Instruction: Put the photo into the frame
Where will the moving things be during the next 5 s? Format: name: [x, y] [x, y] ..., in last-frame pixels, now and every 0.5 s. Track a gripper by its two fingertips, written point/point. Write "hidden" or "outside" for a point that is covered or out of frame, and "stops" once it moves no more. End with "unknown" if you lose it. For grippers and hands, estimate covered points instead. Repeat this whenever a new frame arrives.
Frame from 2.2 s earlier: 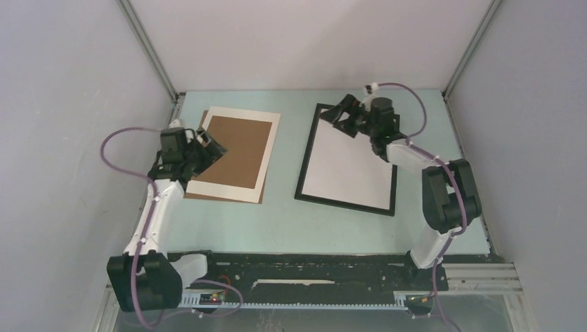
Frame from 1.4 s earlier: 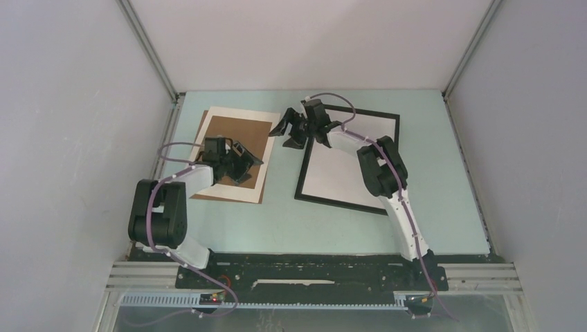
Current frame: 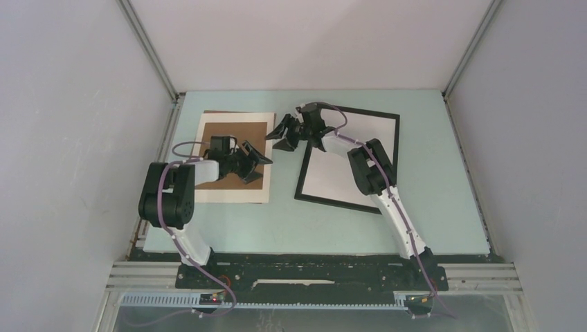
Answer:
white mat border: [234, 157] [234, 157] [235, 158] [235, 159] [231, 167] [229, 170] [229, 170] [229, 170] [229, 171] [231, 168] [258, 146]
robot's left gripper: [262, 175]/[271, 162] [268, 178]/[278, 165] [260, 172]/[271, 160] [263, 182]/[275, 169] [268, 180]/[279, 168] [271, 181]/[283, 170] [241, 191]/[256, 178] [256, 207]/[271, 194] [258, 206]/[272, 192] [258, 205]/[273, 192] [239, 182]/[257, 174]
robot's right gripper: [267, 138]/[274, 146] [274, 147]/[284, 155] [269, 151]/[280, 158] [266, 144]/[277, 151] [263, 154]/[271, 162] [270, 152]/[278, 162] [271, 153]/[282, 159] [270, 168]/[282, 172] [261, 178]/[272, 183] [265, 182]/[265, 182] [281, 164]/[281, 164]

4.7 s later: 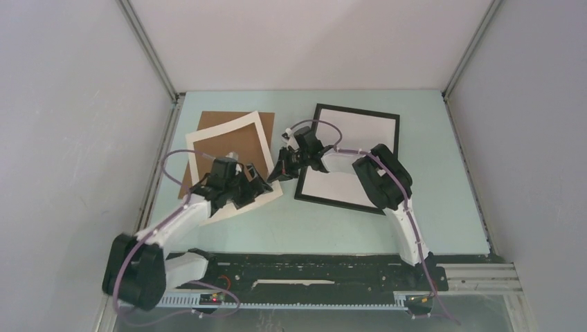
white mat border: [232, 167] [281, 127] [327, 129] [340, 125] [293, 161] [292, 167] [290, 156] [299, 126] [317, 165] [341, 151] [344, 153]
robot's left gripper: [254, 200]/[271, 189] [233, 175]/[252, 168] [249, 182]/[266, 176] [249, 182]/[266, 174] [219, 195]/[233, 180] [217, 196]/[231, 181] [219, 191]/[232, 177] [224, 188]/[238, 175] [249, 194]/[264, 185] [263, 194]/[279, 189] [269, 191]/[285, 187]
robot's right gripper: [268, 180]/[268, 180] [300, 148]/[300, 148] [354, 161]/[354, 161] [349, 160]/[349, 160] [293, 196]/[293, 196] [297, 200]/[297, 200] [291, 200]/[291, 200] [340, 165]/[340, 165] [350, 198]/[350, 198] [354, 175]/[354, 175] [367, 180]/[367, 180]

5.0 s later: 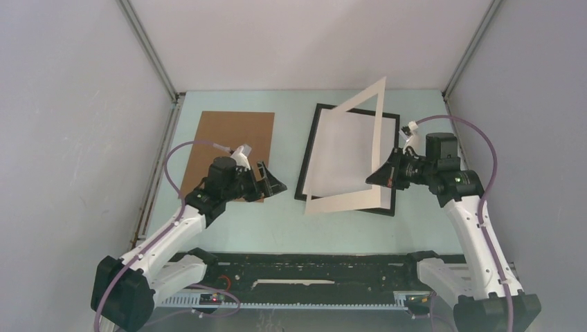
white mat border: [344, 153] [341, 156] [276, 148] [244, 155] stops
robot's left gripper: [269, 191]/[285, 187] [268, 191]/[284, 186] [231, 170]/[251, 165] [232, 178]/[252, 173] [252, 176]/[271, 170] [298, 187]/[317, 183] [307, 183]/[328, 181] [302, 185]/[324, 183] [305, 184]/[327, 183] [316, 186]/[337, 183] [308, 173]/[330, 172]
robot's right gripper: [368, 180]/[368, 180] [360, 181]/[360, 181] [309, 157]/[309, 157] [268, 176]/[268, 176] [274, 170]/[293, 176] [361, 172]/[379, 180] [384, 177]/[401, 188] [381, 183]/[397, 193] [380, 181]/[396, 192] [378, 182]/[394, 192] [380, 186]/[390, 193]

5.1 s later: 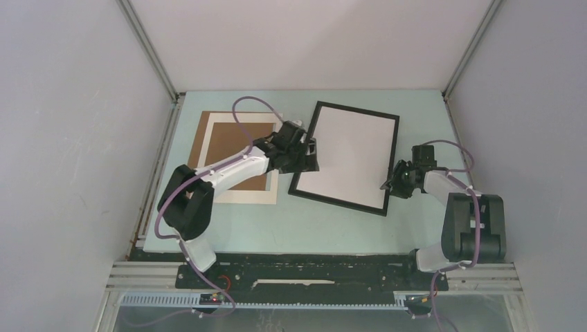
cat photo with white back: [349, 156] [346, 153] [346, 153] [348, 150] [346, 146] [342, 147] [340, 146] [339, 146] [340, 146] [343, 147] [345, 148]
robot's left gripper: [296, 170]/[317, 168] [284, 175]/[306, 173] [284, 175]/[305, 171] [294, 175]/[311, 168] [304, 140]/[311, 130] [323, 159]/[326, 153] [283, 157]/[302, 150] [279, 152]/[298, 146] [283, 156]/[299, 150] [297, 152]/[309, 146] [302, 152]/[306, 149]
robot's right gripper: [382, 188]/[389, 193] [387, 186]/[387, 186] [379, 183]/[391, 191] [377, 184]/[386, 190] [377, 184]/[383, 188] [366, 189]/[372, 194] [364, 177]/[380, 185] stops

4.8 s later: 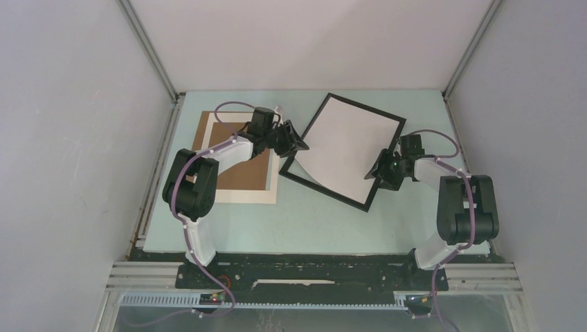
black picture frame: [345, 149] [347, 150] [348, 152] [354, 156] stops
cat photo with white back: [345, 148] [346, 149] [343, 149] [324, 156] [308, 170] [306, 172] [306, 172] [306, 172] [306, 169] [305, 168] [301, 164]
robot's left gripper: [301, 152]/[308, 148] [302, 155]/[302, 155] [298, 152]/[298, 152] [278, 161]/[278, 161] [256, 191]/[256, 191] [257, 192]/[257, 192] [257, 193]/[257, 193] [258, 193]/[258, 193] [257, 193]/[257, 193] [258, 194]/[258, 194] [255, 197]/[263, 190]
robot's right gripper: [366, 178]/[379, 186] [372, 182]/[383, 188] [381, 187]/[385, 189] [393, 189]/[404, 193] [351, 187]/[361, 195] [344, 218]/[347, 220] [339, 221]/[341, 222] [339, 221]/[340, 222] [332, 214]/[335, 216] [329, 207]/[331, 209] [328, 198]/[328, 198]

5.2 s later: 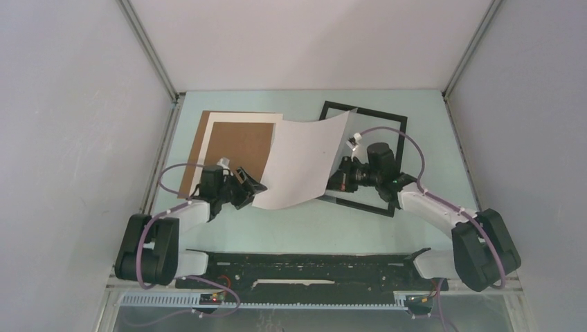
cat photo with white back: [299, 161] [294, 157] [293, 152] [294, 151] [289, 146] [276, 132] [247, 147] [251, 168] stops
clear plastic sheet: hidden hidden hidden hidden hidden [307, 147] [345, 149] [352, 153] stops
robot's left gripper: [254, 197]/[264, 187] [231, 195]/[248, 182] [262, 174]/[279, 184] [275, 175]/[298, 188] [287, 173]/[295, 178] [247, 137]/[247, 137] [196, 164]/[196, 164] [197, 192]/[200, 180] [204, 171]/[219, 156] [285, 145]/[302, 141] [306, 154]/[320, 153]
robot's right gripper: [321, 187]/[321, 187] [310, 178]/[310, 178] [307, 171]/[307, 171] [306, 172]/[306, 172] [306, 172]/[306, 172] [318, 165]/[318, 165] [360, 173]/[360, 173] [366, 177]/[366, 177] [371, 182]/[371, 182] [371, 185]/[371, 185] [376, 187]/[376, 187]

